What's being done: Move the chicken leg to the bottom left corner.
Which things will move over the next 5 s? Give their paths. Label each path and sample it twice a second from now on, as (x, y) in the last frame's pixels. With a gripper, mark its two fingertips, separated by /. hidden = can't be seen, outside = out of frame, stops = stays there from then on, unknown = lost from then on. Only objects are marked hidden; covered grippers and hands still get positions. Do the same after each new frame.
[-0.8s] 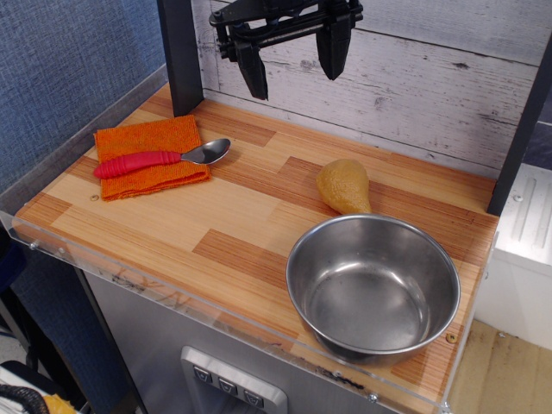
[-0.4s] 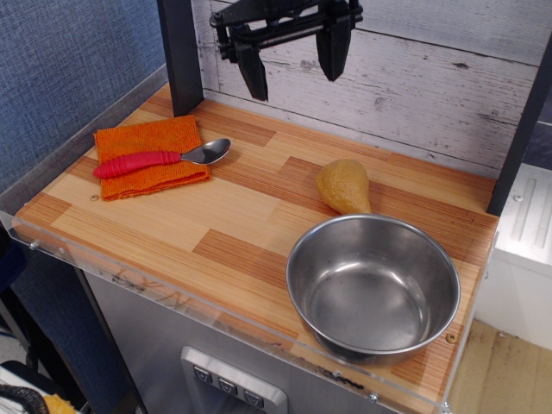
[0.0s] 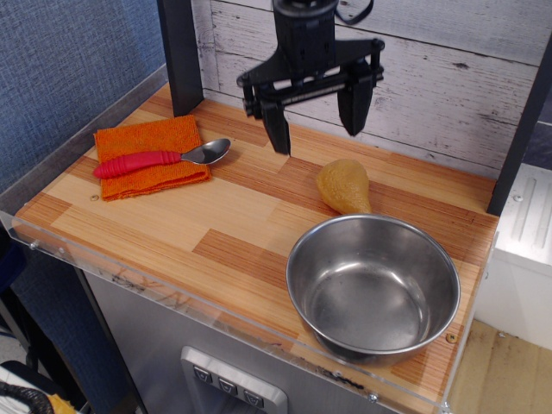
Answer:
toy chicken leg: (347, 191) (344, 191) (341, 190) (337, 181) (335, 176) (329, 174) (302, 165) (275, 156) (216, 148) (143, 160) (116, 184)
black robot gripper: (285, 154)/(354, 135) (298, 186)/(362, 167) (311, 217)/(370, 199) (321, 217)/(361, 205) (327, 217)/(355, 209) (321, 216)/(350, 207) (296, 209)/(328, 198) (272, 202)/(305, 189) (216, 198)/(251, 182) (143, 211)/(178, 197) (116, 231)/(149, 219)

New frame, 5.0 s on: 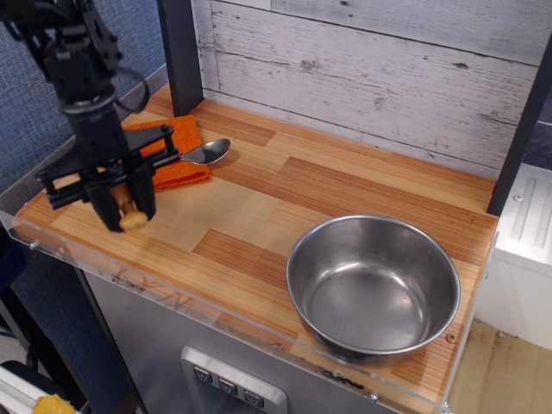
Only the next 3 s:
toy chicken leg: (116, 184) (113, 198) (110, 213) (107, 221) stops
black robot gripper: (116, 231)/(149, 219) (114, 244)/(146, 231) (112, 257)/(143, 242) (107, 256)/(160, 229) (107, 211)/(172, 187) (122, 163)/(196, 142) (142, 137)/(220, 118)

